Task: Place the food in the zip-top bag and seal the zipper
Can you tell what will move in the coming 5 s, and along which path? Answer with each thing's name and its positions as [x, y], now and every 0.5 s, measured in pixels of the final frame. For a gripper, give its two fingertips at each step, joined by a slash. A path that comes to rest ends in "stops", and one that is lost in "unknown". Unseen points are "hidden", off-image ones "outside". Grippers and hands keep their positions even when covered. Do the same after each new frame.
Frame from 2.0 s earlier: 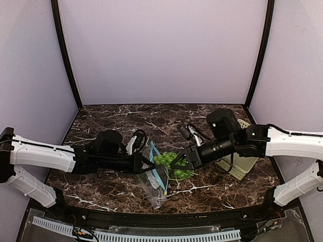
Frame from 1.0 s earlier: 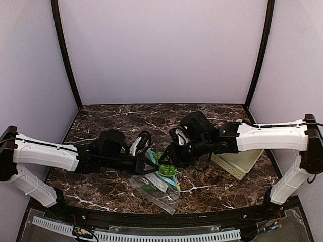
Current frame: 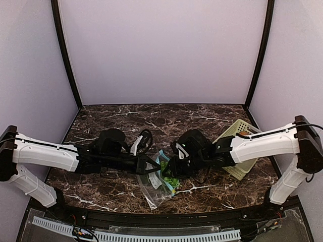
clear zip-top bag with blue zipper: [156, 181] [155, 178] [153, 176] [152, 176] [151, 178] [151, 178] [154, 174] [159, 166] [161, 162] [161, 170] [163, 169]
bunch of green grapes: [169, 175] [167, 175] [164, 175] [161, 176] [159, 177] [159, 177] [159, 173] [160, 165] [161, 162] [161, 169] [161, 168]
left gripper: [160, 167]/[160, 168] [160, 165]/[160, 166] [160, 162]/[160, 164] [158, 161]/[158, 162] [157, 162]/[157, 164] [156, 162]/[156, 163] [154, 161]/[154, 162] [150, 159]/[150, 160] [154, 154]/[154, 156] [154, 162]/[154, 163] [154, 162]/[154, 163]
right gripper: [163, 171]/[166, 175] [161, 168]/[163, 173] [158, 165]/[160, 170] [158, 161]/[159, 167] [167, 165]/[168, 170] [170, 172]/[171, 175] [167, 170]/[168, 172] [164, 159]/[165, 161] [164, 156]/[165, 158] [168, 164]/[169, 165] [172, 163]/[173, 165]

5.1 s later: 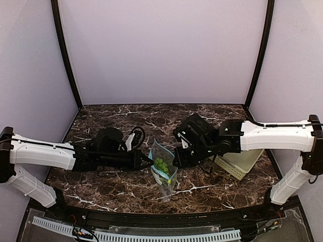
clear zip-top bag with blue zipper: [164, 169] [162, 170] [159, 170] [153, 172] [150, 174] [150, 174] [150, 175] [149, 175] [148, 175] [148, 175] [152, 174]
bunch of green grapes: [161, 168] [161, 169] [159, 170] [154, 175] [151, 177] [151, 177] [151, 178] [150, 178] [150, 178] [150, 178] [153, 176]
brown potato: hidden [245, 138] [245, 138] [245, 138] [245, 138] [243, 138] [241, 137] [241, 137] [240, 137] [241, 136] [238, 130]
left gripper: [154, 162]/[154, 163] [154, 162]/[154, 164] [153, 162]/[153, 164] [151, 161]/[151, 163] [149, 162]/[149, 163] [149, 162]/[149, 164] [148, 163]/[148, 165] [147, 164]/[147, 165] [147, 164]/[147, 165] [147, 164]/[147, 165] [151, 163]/[151, 164]
right gripper: [173, 163]/[174, 164] [190, 141]/[192, 145] [226, 132]/[231, 138] [238, 133]/[252, 140] [240, 132]/[253, 138] [236, 133]/[250, 138] [233, 133]/[247, 138] [234, 134]/[247, 138] [234, 134]/[247, 138] [235, 134]/[247, 137] [233, 127]/[243, 131]

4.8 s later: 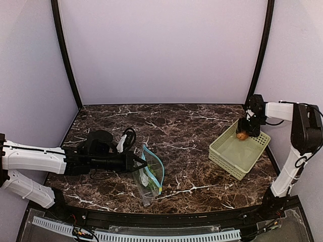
clear zip-top bag with blue zipper: [148, 175] [158, 172] [163, 175] [163, 176] [161, 177] [160, 179] [159, 179] [158, 180] [158, 180] [161, 176] [164, 173]
bunch of green grapes: [150, 178] [159, 173] [164, 174] [165, 178] [163, 181] [161, 183] [160, 184] [159, 185] [159, 185] [161, 183] [163, 181]
brown potato: [242, 134] [231, 123] [195, 147] [169, 164] [166, 167] [166, 169] [165, 170] [164, 171] [163, 171] [164, 168] [165, 166]
left gripper: [147, 164]/[147, 165] [157, 161]/[157, 162] [162, 165]/[162, 167] [161, 166]/[161, 167] [159, 166]/[159, 167] [159, 166]/[159, 167] [158, 166]/[158, 168] [158, 166]/[158, 168] [157, 165]/[157, 167] [157, 164]/[157, 166] [158, 162]/[158, 163]
right gripper: [237, 132]/[248, 135] [225, 119]/[233, 124] [189, 145]/[191, 149] [163, 162]/[164, 167] [159, 165]/[161, 169] [159, 165]/[162, 169] [159, 163]/[162, 167] [159, 162]/[162, 166] [166, 164]/[168, 168] [170, 163]/[171, 165] [174, 161]/[175, 162]

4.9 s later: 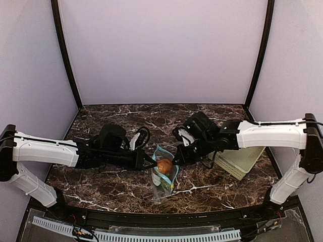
clear zip-top bag with blue zipper: [164, 173] [165, 168] [187, 159] [187, 158] [188, 158] [188, 159] [188, 159] [188, 159] [187, 159] [186, 160] [185, 161]
bunch of green grapes: [163, 181] [162, 177] [191, 169] [190, 167] [191, 168] [190, 169] [190, 169] [190, 169] [190, 169] [190, 173] hidden
brown potato: [165, 166] [167, 160] [185, 160] [184, 159] [184, 158] [184, 159] [184, 159] [184, 159] [184, 160] [185, 165] [185, 167]
left gripper: [157, 163]/[157, 165] [165, 152]/[165, 153] [166, 153]/[165, 157] [173, 173]/[171, 177] [184, 174]/[182, 177] [185, 171]/[184, 173] [184, 170]/[184, 172] [183, 169]/[182, 171] [182, 169]/[181, 171] [180, 167]/[180, 169] [179, 166]/[179, 168]
right gripper: [173, 161]/[174, 163] [177, 156]/[177, 158] [189, 147]/[189, 148] [187, 145]/[188, 146] [187, 145]/[187, 147] [186, 146]/[187, 147] [185, 147]/[186, 148] [184, 148]/[185, 149] [184, 149]/[184, 150] [185, 152]/[191, 161] [179, 169]/[186, 178]

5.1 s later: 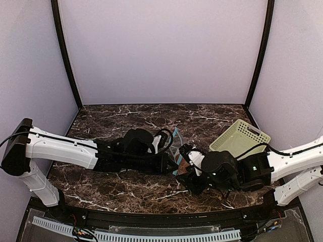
left gripper: [179, 166]/[179, 168] [178, 165]/[178, 167] [178, 164]/[177, 166] [178, 166]/[178, 168] [180, 166]/[179, 168] [181, 165]/[180, 167] [181, 165]/[180, 167] [179, 164]/[178, 166] [176, 162]/[176, 164] [174, 159]/[173, 161] [170, 156]/[170, 158]
right gripper: [176, 177]/[182, 184] [175, 178]/[178, 182] [176, 175]/[178, 179] [178, 175]/[180, 177] [179, 174]/[181, 176] [179, 174]/[180, 176] [179, 174]/[180, 176] [178, 175]/[180, 177] [178, 176]/[179, 177] stops

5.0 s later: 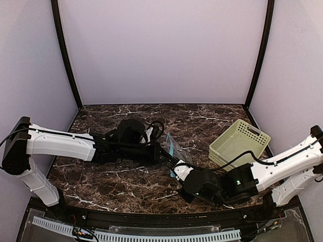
clear zip-top bag with blue zipper: [181, 163] [178, 164] [177, 164] [175, 165] [174, 166] [173, 167] [173, 168] [167, 171] [155, 177] stops
left gripper: [171, 156]/[170, 158] [166, 153]/[166, 154] [162, 149]/[162, 151] [159, 146]/[159, 148] [157, 145]/[157, 146] [155, 143]/[155, 145] [154, 143]/[154, 144] [153, 140]/[153, 141] [149, 134]/[148, 136] [129, 132]/[128, 134] [113, 129]/[112, 131]
right gripper: [176, 178]/[178, 179] [175, 179]/[177, 180] [174, 180]/[176, 181] [174, 181]/[175, 182] [173, 182]/[174, 183] [172, 183]/[174, 184] [171, 184]/[172, 186] [168, 188]/[171, 188] [163, 192]/[171, 191] [176, 167]/[183, 176] [192, 151]/[196, 157]

